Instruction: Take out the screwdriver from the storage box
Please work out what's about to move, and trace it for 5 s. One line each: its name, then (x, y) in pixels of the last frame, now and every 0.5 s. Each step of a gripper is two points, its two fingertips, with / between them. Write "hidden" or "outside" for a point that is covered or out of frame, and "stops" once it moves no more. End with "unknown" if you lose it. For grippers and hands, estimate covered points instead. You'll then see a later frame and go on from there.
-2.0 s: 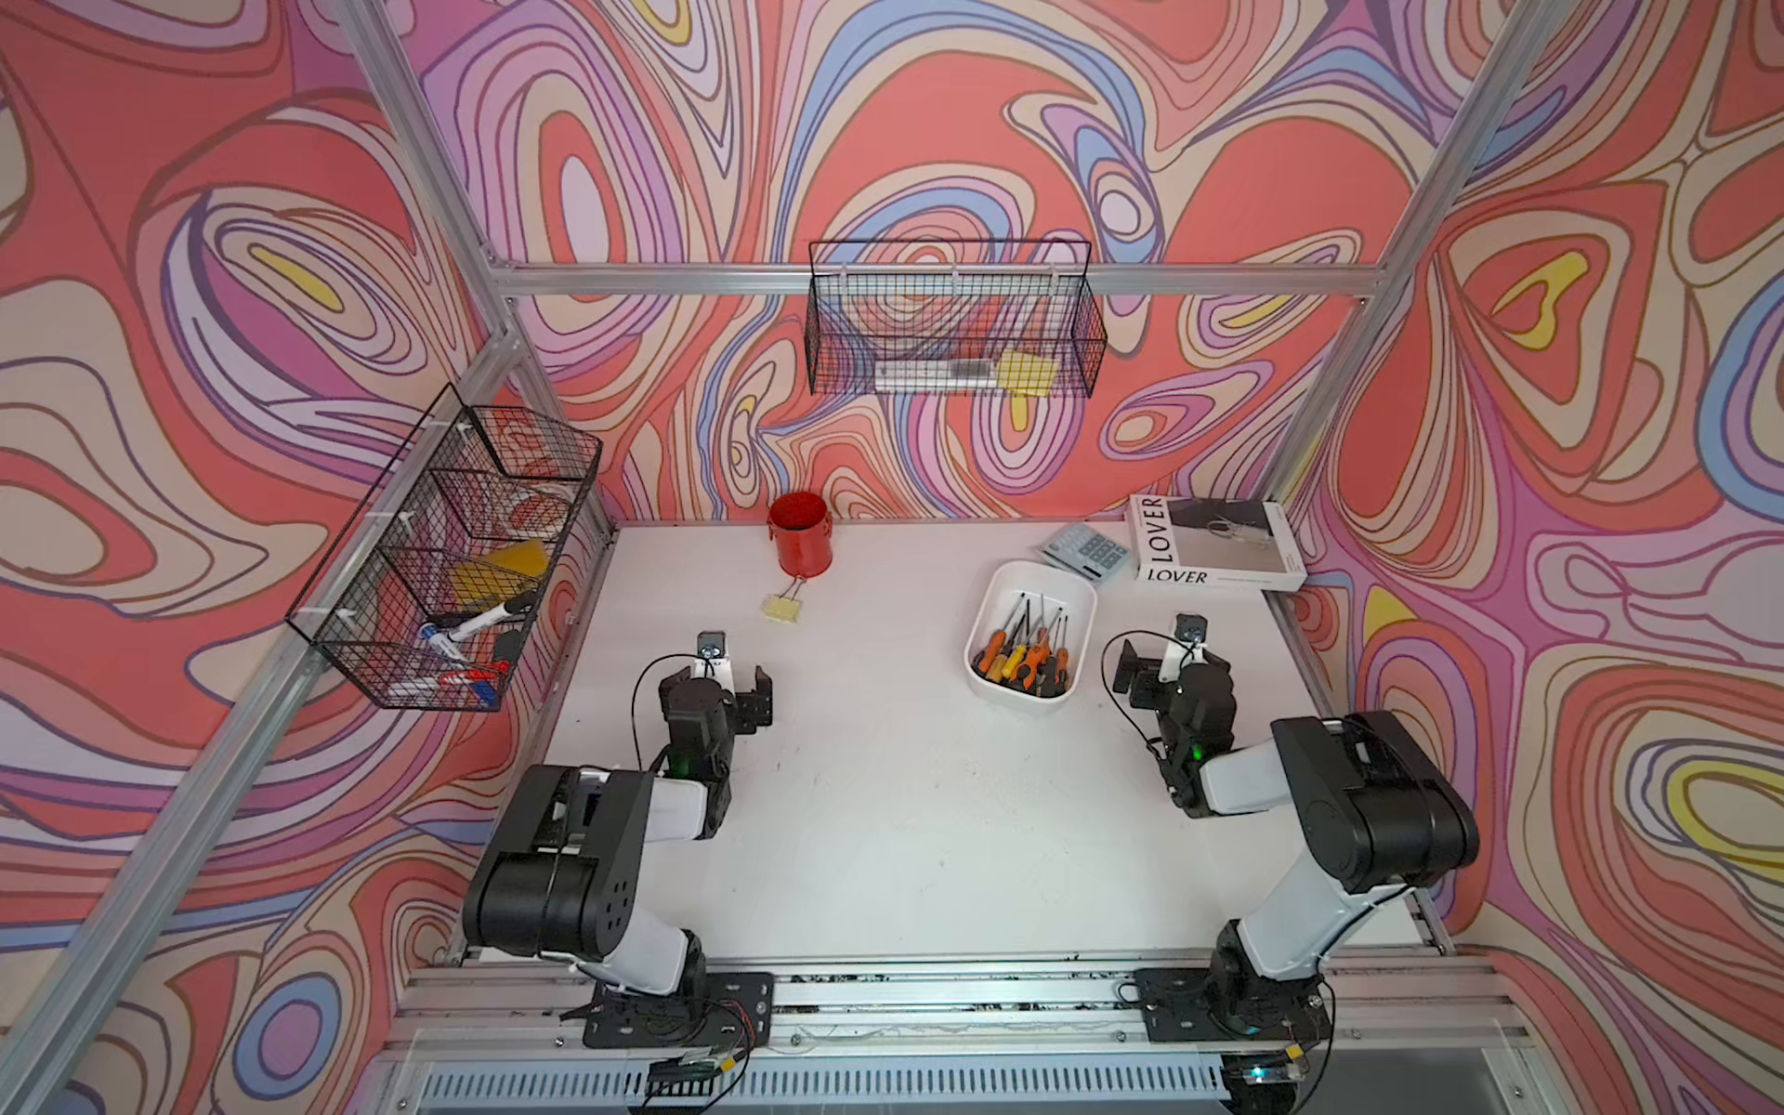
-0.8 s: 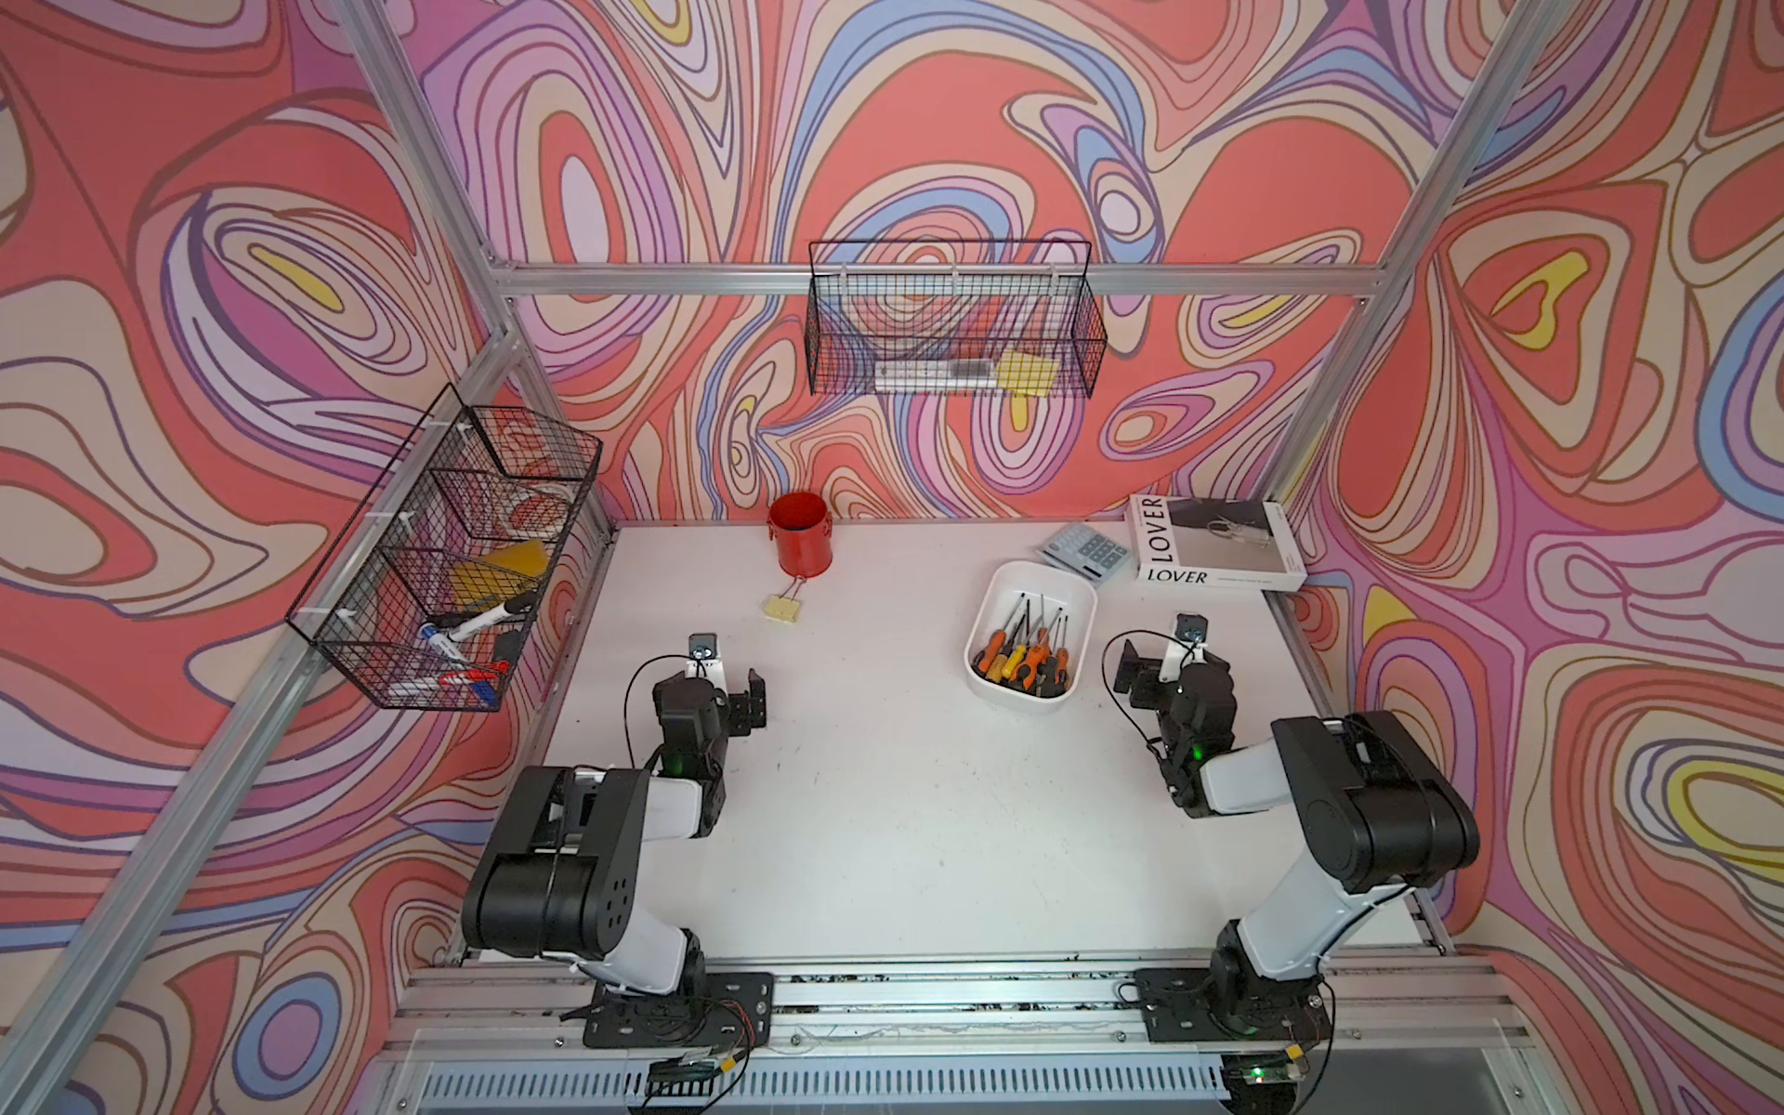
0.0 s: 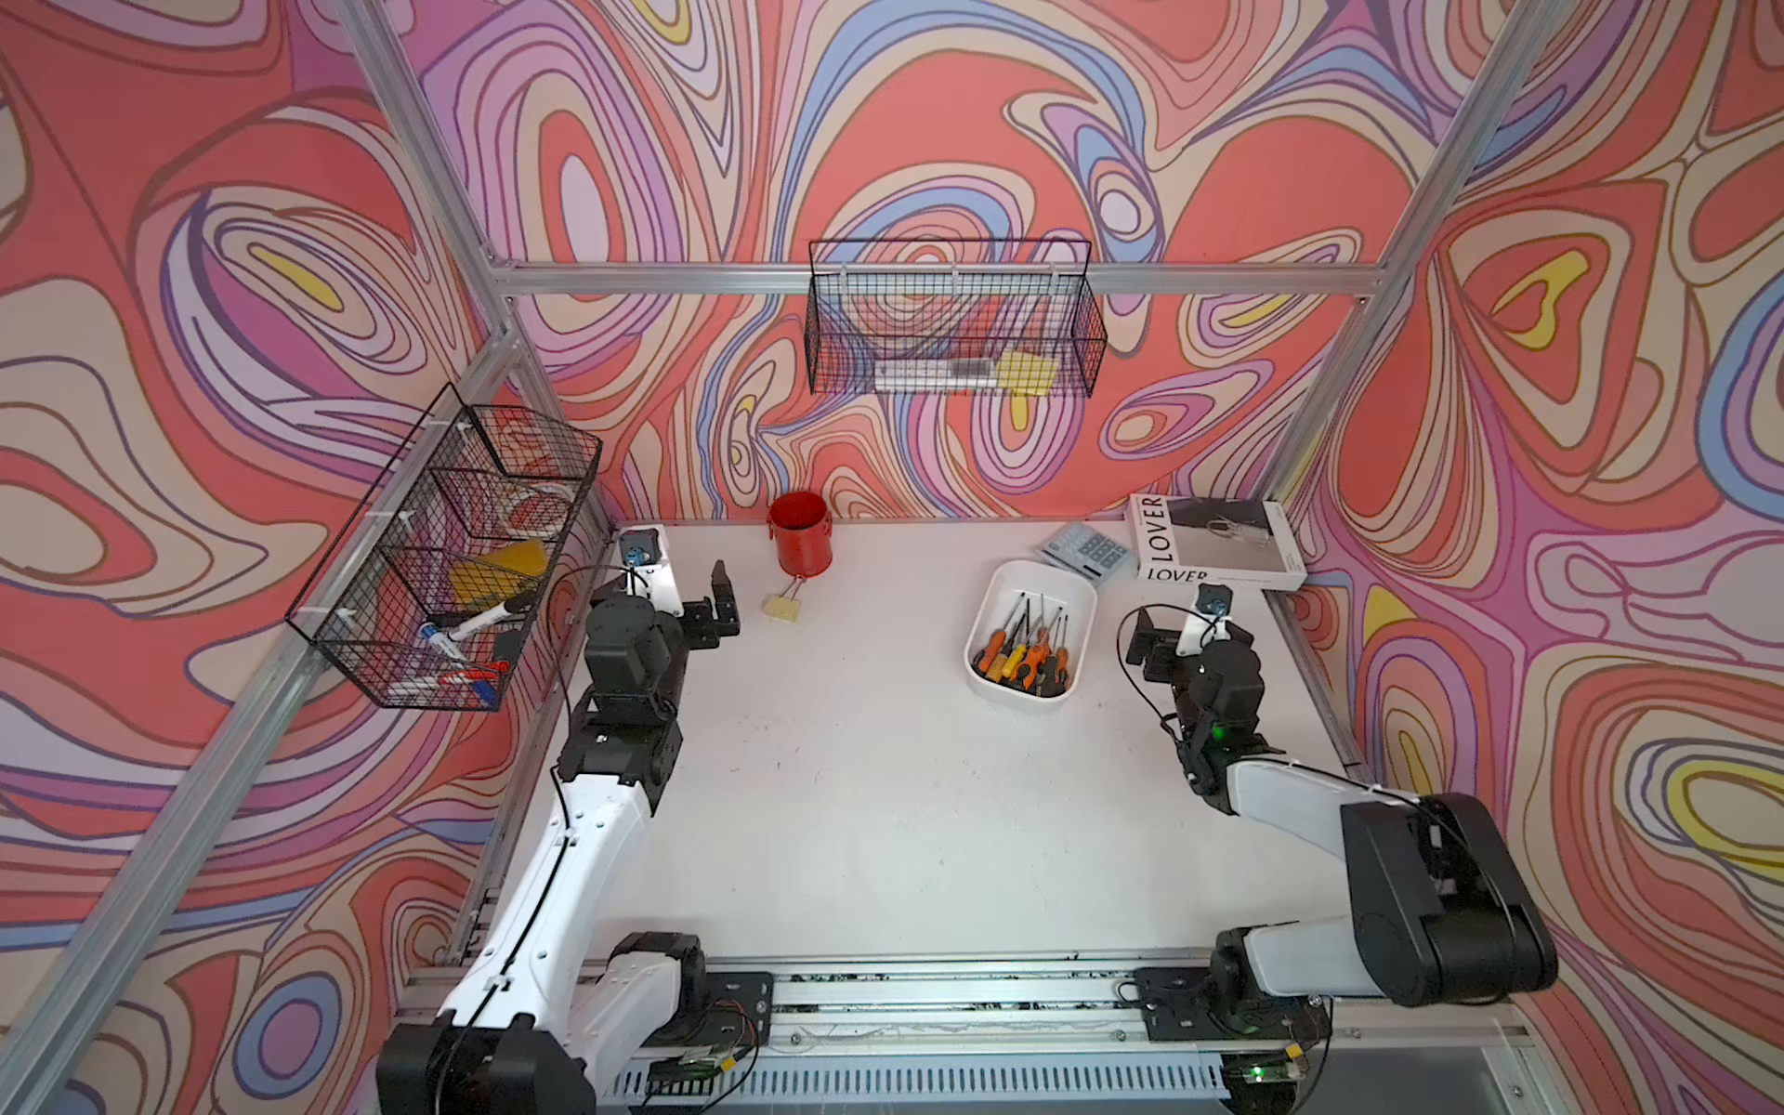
white storage box: (1031, 630) (1031, 630) (1031, 630) (1031, 630) (1030, 631) (1015, 645) (973, 679) (944, 708) (930, 718) stops
orange and black screwdriver: (1040, 652) (1040, 652) (1040, 652) (1040, 652) (1039, 653) (1026, 664) (984, 698) (956, 723) (942, 728) stops
yellow screwdriver: (1017, 652) (1017, 652) (1017, 652) (1017, 652) (1017, 653) (1007, 668) (969, 706) (942, 731) (925, 738) stops
black and yellow screwdriver: (1037, 663) (1037, 663) (1037, 663) (1037, 663) (1037, 665) (1027, 678) (989, 712) (963, 737) (948, 744) stops
robot's left gripper: (639, 570)/(721, 566) (693, 595)/(769, 590) (779, 602)/(850, 610) (799, 625)/(869, 641) (793, 620)/(863, 637) (789, 623)/(860, 639) (790, 631)/(861, 646) (813, 665)/(881, 671) (835, 710)/(900, 705) (849, 723)/(887, 720) (864, 709)/(874, 709)
robot's right gripper: (1139, 612)/(1210, 618) (1121, 589)/(1185, 601) (1075, 631)/(1122, 643) (1066, 650)/(1099, 660) (1076, 645)/(1081, 646) (1070, 647)/(1073, 647) (1019, 672)/(1022, 672) (986, 691)/(990, 690) (972, 696)/(976, 696) (954, 693)/(982, 695) (950, 681)/(1012, 684)

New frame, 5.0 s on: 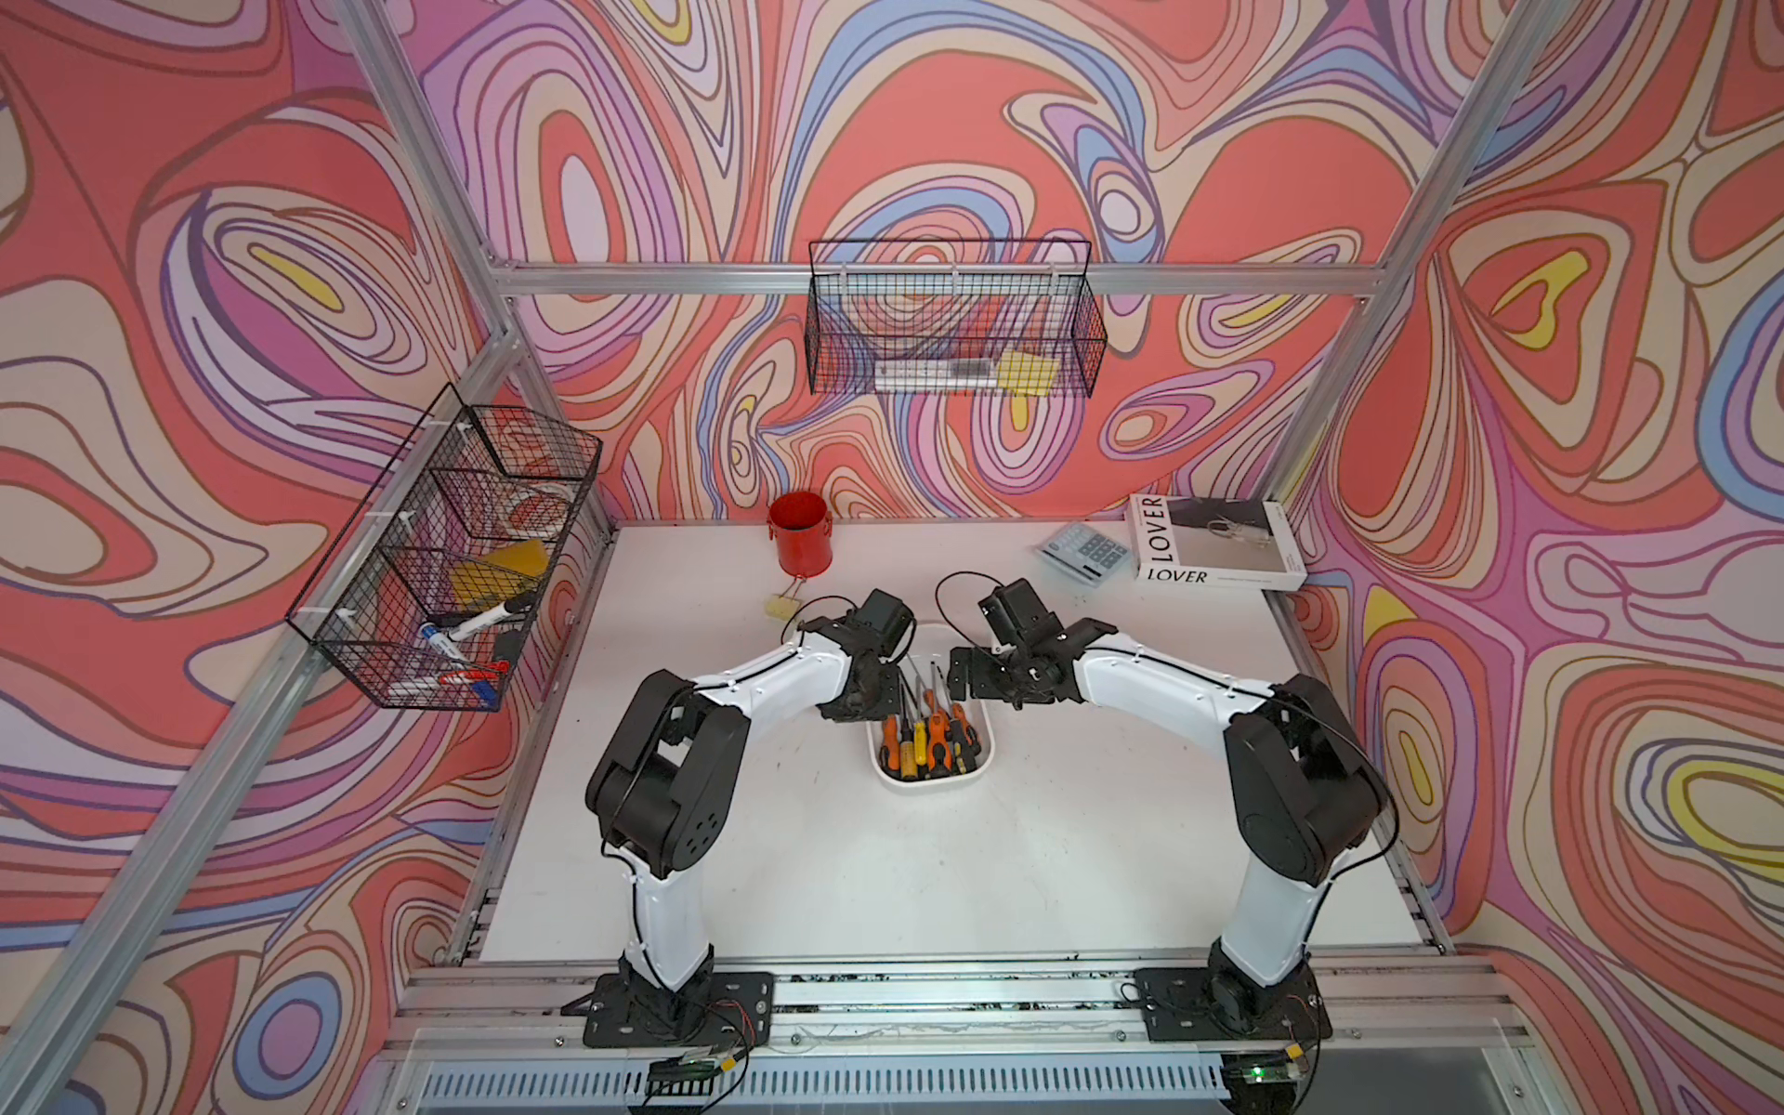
white storage box: (928, 716) (928, 716) (928, 716) (923, 714) (909, 700) (900, 691) (903, 671) stops
orange and black screwdriver: (937, 725) (937, 725) (937, 725) (934, 722) (920, 716) (909, 711) (912, 691) stops
yellow screwdriver: (920, 736) (920, 736) (920, 736) (914, 733) (903, 728) (892, 722) (895, 705) stops
black and yellow screwdriver: (945, 741) (942, 741) (942, 741) (939, 739) (928, 733) (917, 728) (920, 713) stops
robot's left gripper: (863, 709)/(875, 708) (864, 699)/(881, 699) (858, 674)/(885, 673) (866, 675)/(871, 674) (842, 679)/(847, 678) (832, 665)/(837, 664) (838, 645)/(843, 644) stops
robot's right gripper: (949, 683)/(1009, 686) (966, 671)/(1030, 674) (975, 685)/(1040, 686) (977, 688)/(1042, 688) (960, 692)/(1015, 687) (926, 696)/(978, 684) (915, 701)/(959, 690) (901, 716)/(947, 707) (900, 718)/(938, 712) stops

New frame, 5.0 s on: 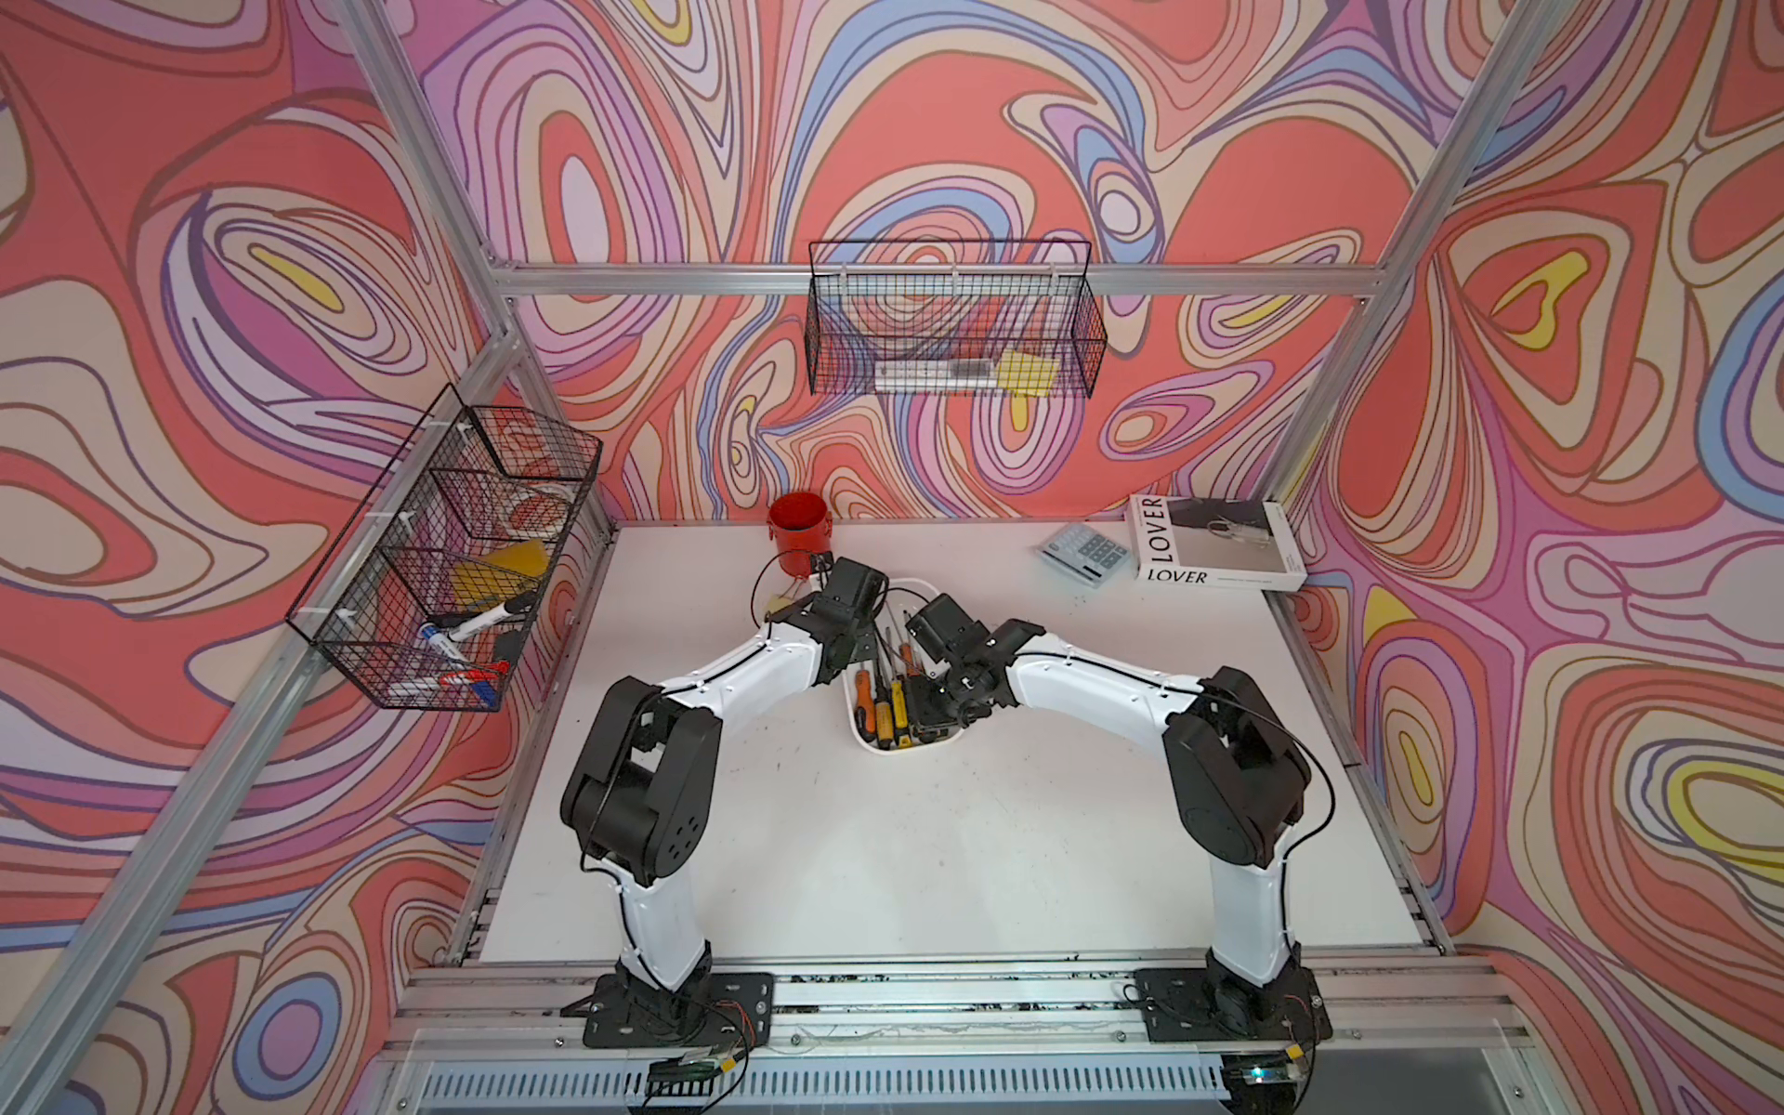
orange and black screwdriver: (917, 680) (926, 655) (1012, 608) (1065, 663) (1065, 686) stops
robot's right gripper: (913, 718)/(931, 715) (916, 687)/(935, 684) (997, 641)/(1018, 640) (1062, 684)/(1082, 683) (1055, 716)/(1074, 713) (1053, 714)/(1072, 712) (1045, 721)/(1077, 718) (1031, 716)/(1089, 713) (1032, 693)/(1097, 690) (990, 631)/(1049, 630) (901, 674)/(945, 672)

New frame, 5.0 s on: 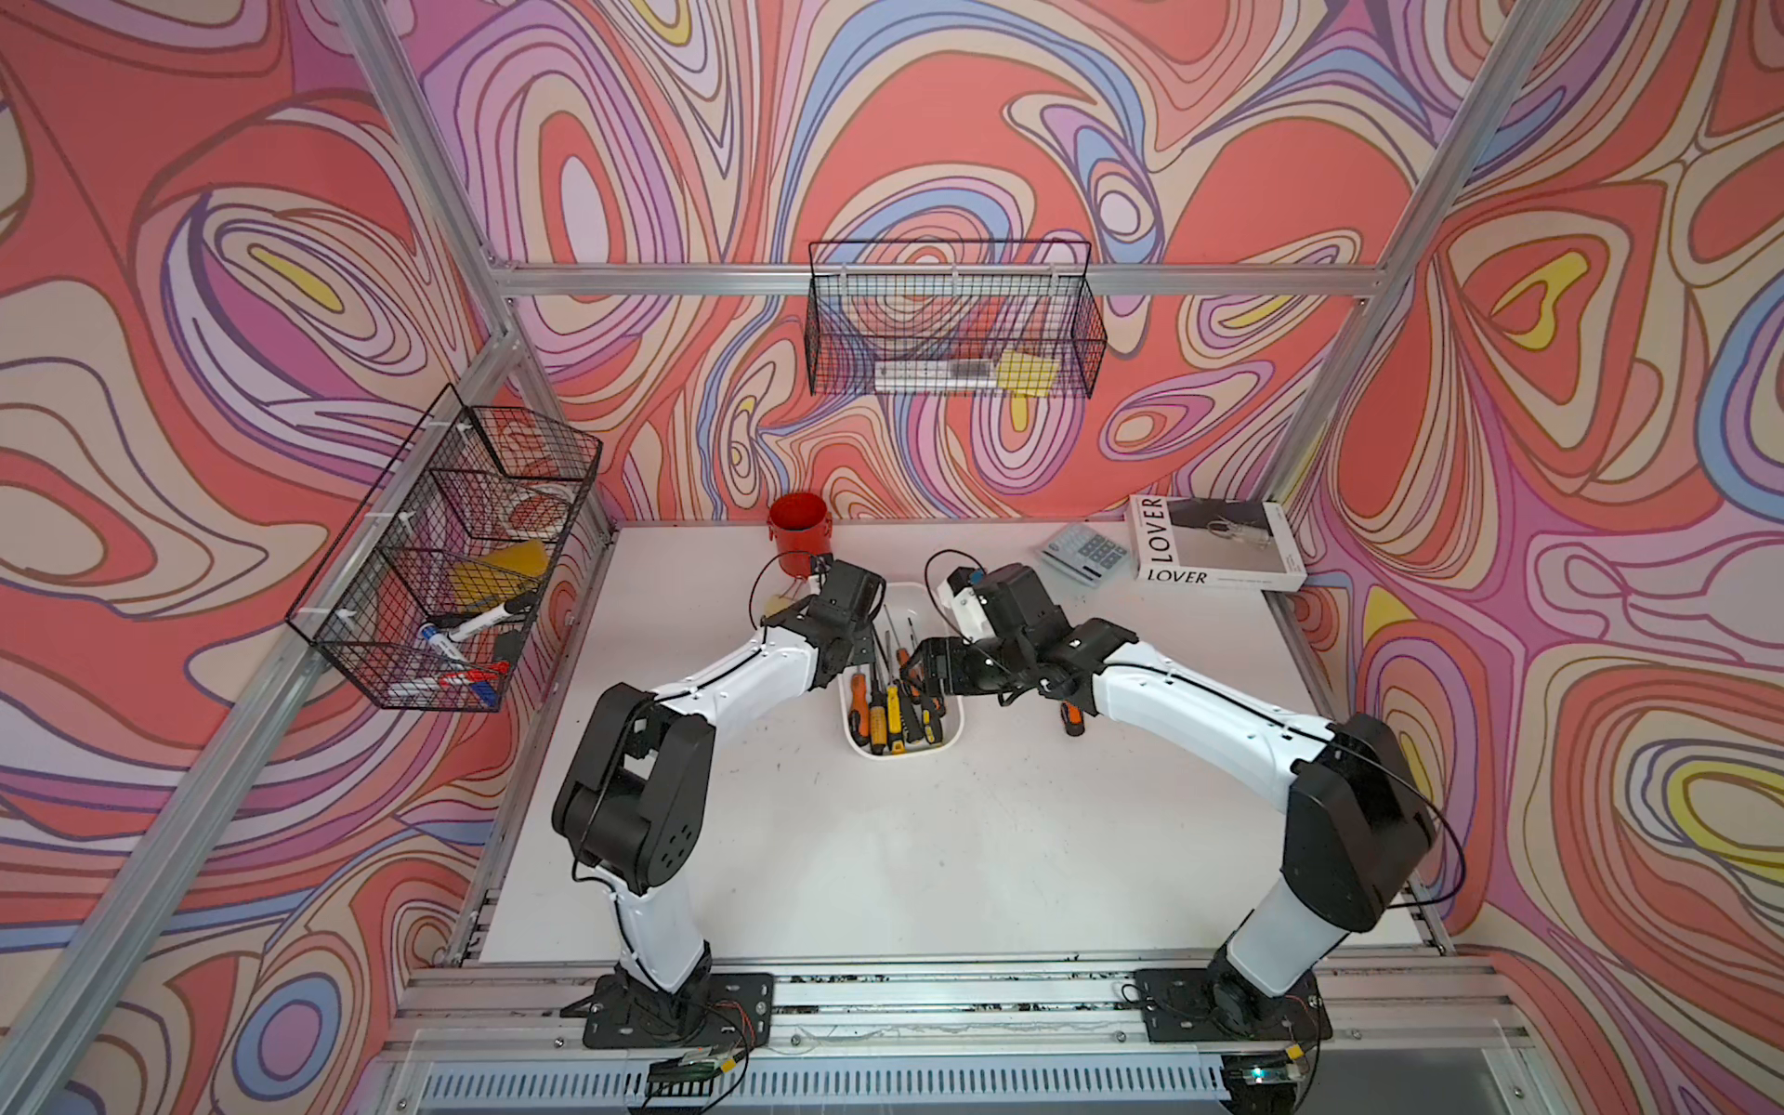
robot's right gripper: (901, 674)/(945, 672) (882, 712)/(920, 712) (878, 712)/(908, 712) (886, 712)/(905, 712) (892, 711)/(902, 711) (905, 706)/(906, 706) (887, 709)/(920, 707) (879, 726)/(899, 722) (890, 723)/(899, 722) (897, 723)/(906, 722) (913, 705)/(922, 704)

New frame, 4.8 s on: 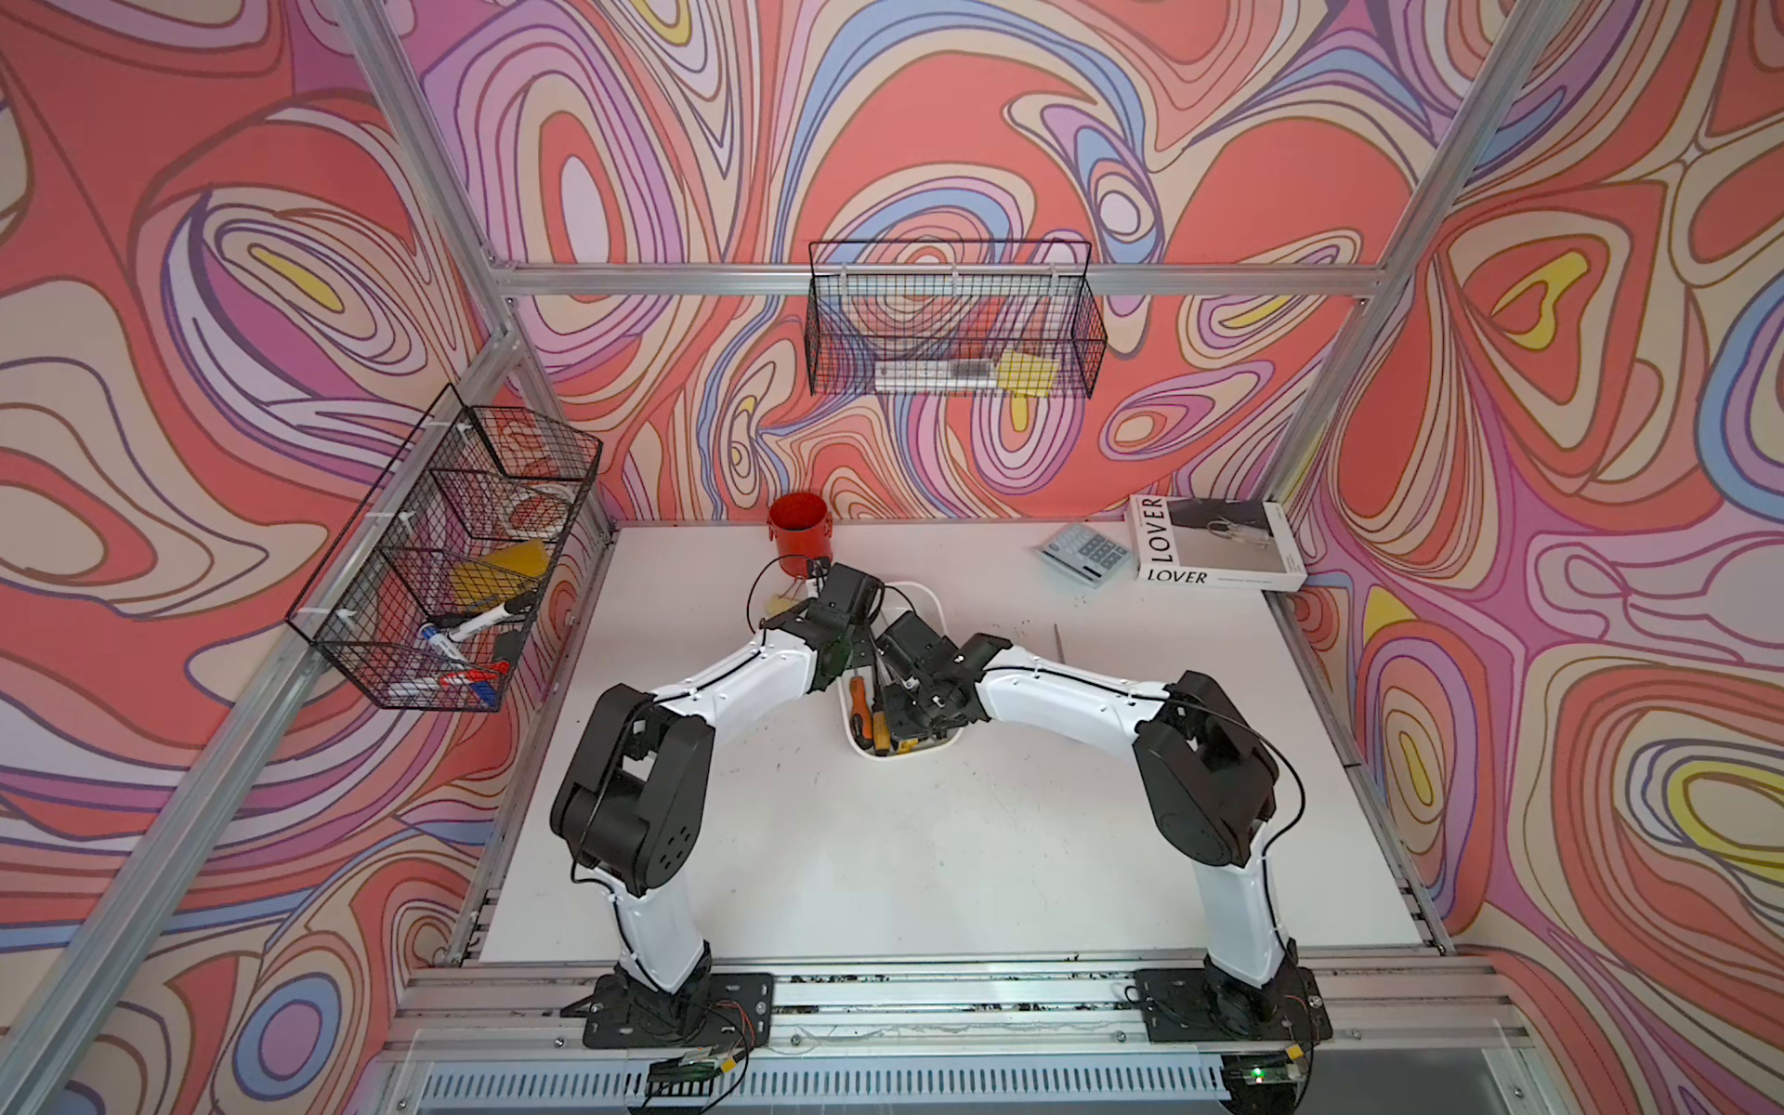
yellow screwdriver: (903, 705) (945, 663) (997, 684) (1029, 697) stops
robot's right gripper: (901, 721)/(910, 719) (940, 663)/(949, 663) (1017, 686)/(1027, 685) (1025, 714)/(1034, 713) (1015, 711)/(1052, 708) (1003, 657)/(1044, 656) (926, 661)/(963, 653) (896, 697)/(930, 689) (908, 714)/(944, 706) (907, 718)/(933, 715) (916, 716)/(928, 715)

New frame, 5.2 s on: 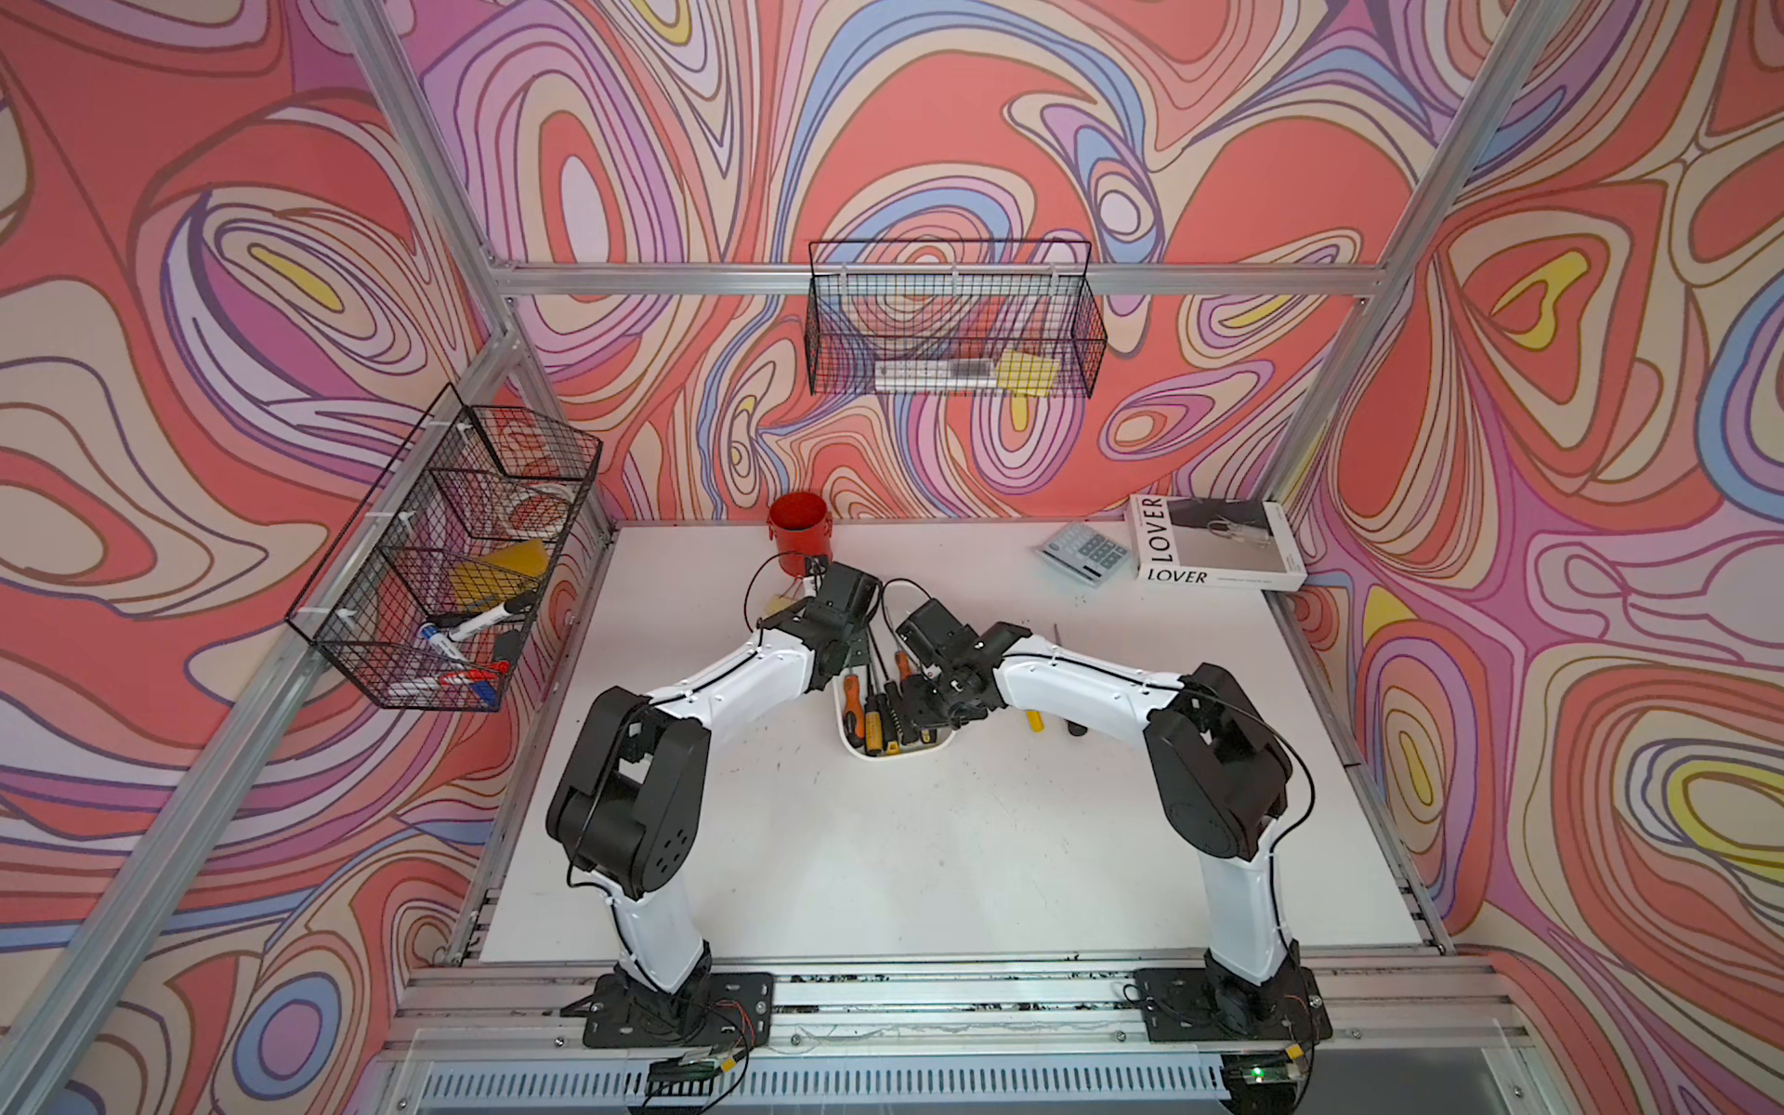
black and yellow screwdriver: (917, 711) (937, 677) (1026, 636) (1034, 667) (1039, 690) stops
robot's right gripper: (918, 715)/(930, 713) (925, 667)/(938, 665) (1020, 632)/(1034, 631) (1039, 672)/(1052, 671) (1037, 694)/(1049, 693) (1036, 697)/(1049, 696) (1030, 700)/(1058, 698) (998, 628)/(1036, 627) (907, 675)/(944, 670) (884, 715)/(918, 709) (895, 728)/(927, 722)

